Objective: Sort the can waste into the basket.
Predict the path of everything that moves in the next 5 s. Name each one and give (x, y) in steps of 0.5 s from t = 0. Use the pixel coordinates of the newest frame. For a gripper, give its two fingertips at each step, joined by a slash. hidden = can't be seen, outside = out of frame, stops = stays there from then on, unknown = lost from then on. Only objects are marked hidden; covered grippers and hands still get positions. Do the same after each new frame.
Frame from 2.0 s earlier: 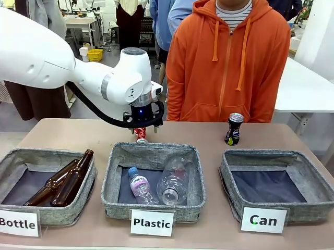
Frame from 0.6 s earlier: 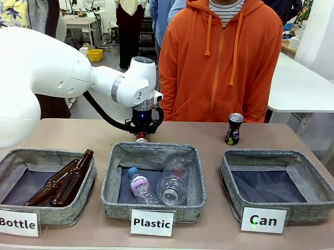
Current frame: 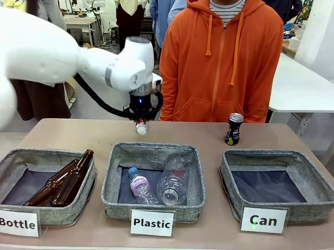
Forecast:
crushed red can: (141, 126) (121, 107) (94, 131) (88, 133) (119, 124) (208, 108) (273, 126) (278, 155) (268, 178) (263, 187) (262, 186)
robot's left gripper: (144, 129)/(139, 129) (132, 109)/(126, 109) (98, 140)/(97, 136) (82, 142)/(85, 137) (101, 140)/(102, 134) (222, 110)/(221, 103) (275, 135)/(275, 129) (285, 161)/(282, 140) (284, 157)/(282, 137) (271, 130)/(268, 107) (178, 111)/(170, 95)

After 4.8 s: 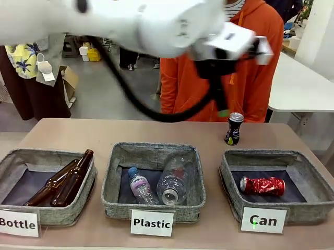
robot's left gripper: (220, 115)/(214, 95) (113, 124)/(104, 112) (44, 137)/(42, 133) (63, 146)/(59, 139) stops
robot's right gripper: outside (311, 144)/(307, 117) (270, 166)/(264, 133) (274, 161)/(268, 130) (273, 162)/(268, 131) (273, 162)/(267, 130) (274, 160)/(268, 130) (318, 106)/(304, 96) (326, 98)/(306, 93) (289, 114)/(277, 116) (268, 117)/(266, 121)

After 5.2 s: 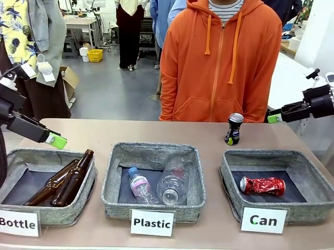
dented black can: (234, 129) (234, 129) (234, 129) (234, 129) (234, 129) (235, 129) (244, 123) (269, 108) (286, 134) (294, 150) (279, 160)
robot's right gripper: (268, 116)/(266, 120) (264, 116)/(262, 124) (252, 122)/(251, 133) (243, 125)/(242, 137) (232, 124)/(231, 135) (226, 128)/(226, 130) (226, 123)/(226, 126) (250, 112)/(250, 112) (268, 149)/(268, 149) (272, 155)/(281, 167) (272, 153)/(285, 168)

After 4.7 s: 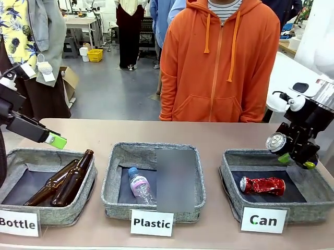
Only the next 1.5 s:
crushed red can: (262, 186) (263, 185) (266, 189) (269, 193)
dented black can: (292, 151) (270, 166) (265, 174) (266, 182)
robot's right gripper: (272, 154)/(283, 167) (272, 155)/(282, 167) (268, 149)/(281, 162) (240, 130)/(248, 131)

